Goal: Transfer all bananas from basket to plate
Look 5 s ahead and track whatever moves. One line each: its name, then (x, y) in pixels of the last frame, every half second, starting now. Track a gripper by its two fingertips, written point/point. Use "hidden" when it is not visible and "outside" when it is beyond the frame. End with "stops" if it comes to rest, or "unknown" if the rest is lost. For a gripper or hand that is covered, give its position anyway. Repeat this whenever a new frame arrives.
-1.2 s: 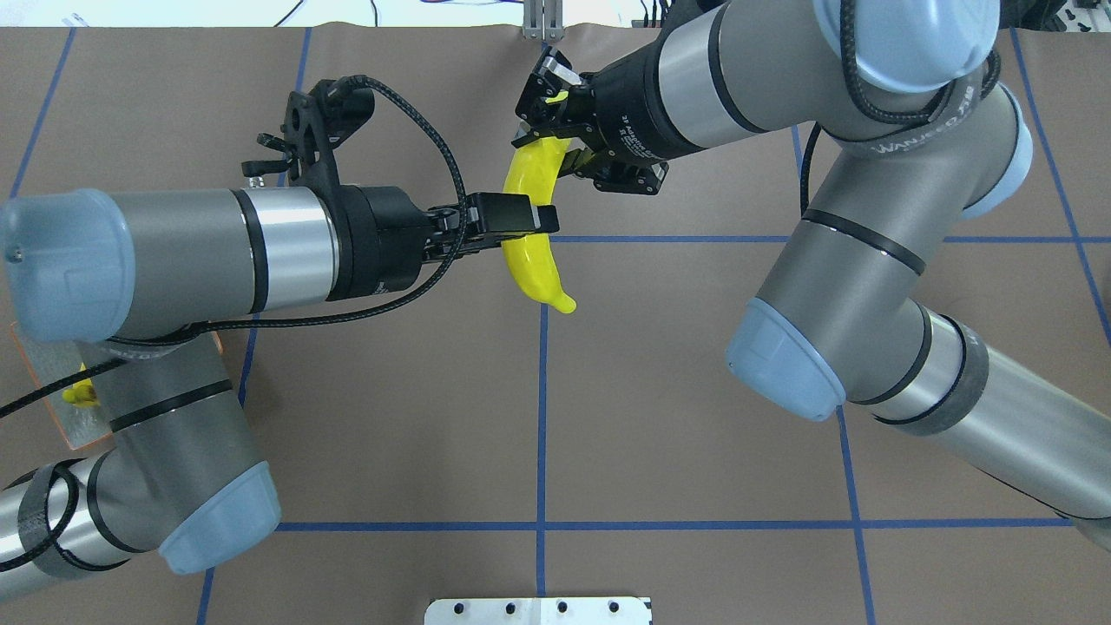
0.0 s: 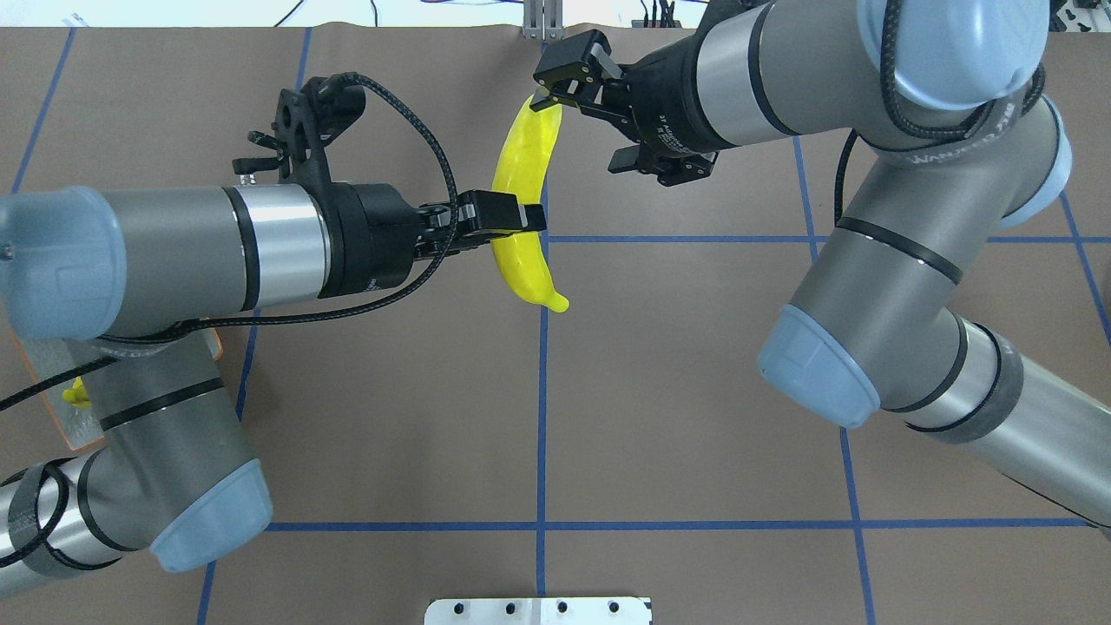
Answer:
yellow banana: (524, 205) (471, 219) (384, 243) (238, 229) (137, 232) (127, 251) (118, 269) (110, 290) (114, 325) stops
robot's left gripper: (513, 227)/(539, 218) (462, 245)/(486, 237) (378, 269)/(400, 261) (225, 249)/(247, 245) (110, 249)/(133, 259) (39, 258)/(62, 277) (43, 264)/(63, 289) (82, 293)/(98, 319) (81, 290)/(111, 345) (74, 283)/(109, 345) outside/(33, 303)
robot's right gripper: (539, 103)/(610, 159) (656, 94)/(723, 133) (798, 83)/(863, 103) (953, 101)/(1019, 105) (1096, 129)/outside outside outside outside outside outside outside

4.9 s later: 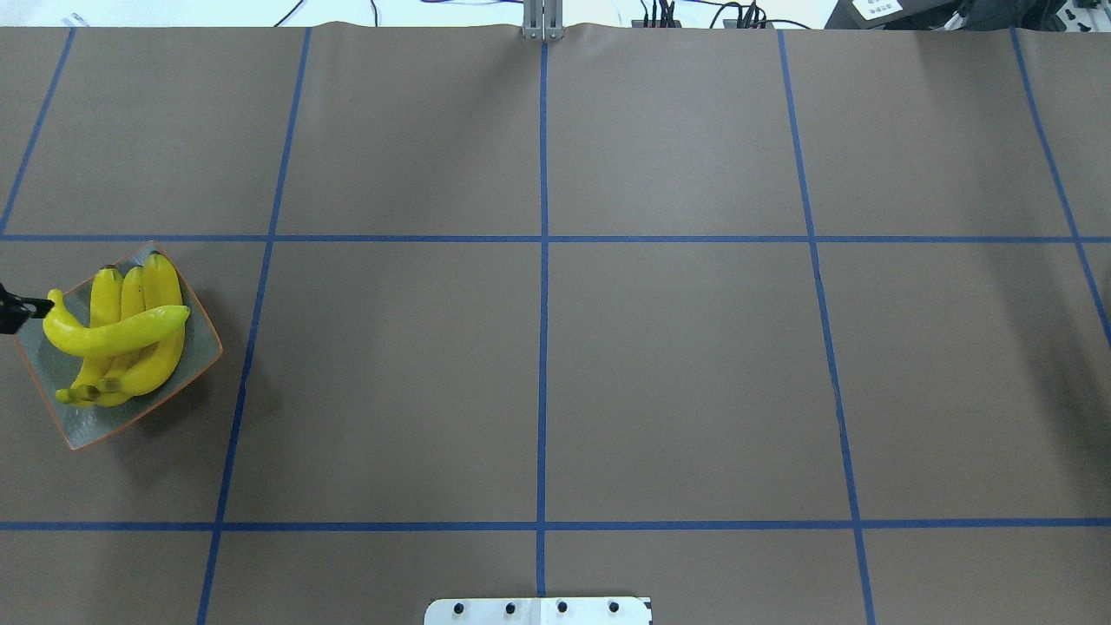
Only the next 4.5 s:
robot's left gripper: (2, 261)/(52, 310) outside outside outside outside outside outside outside stops

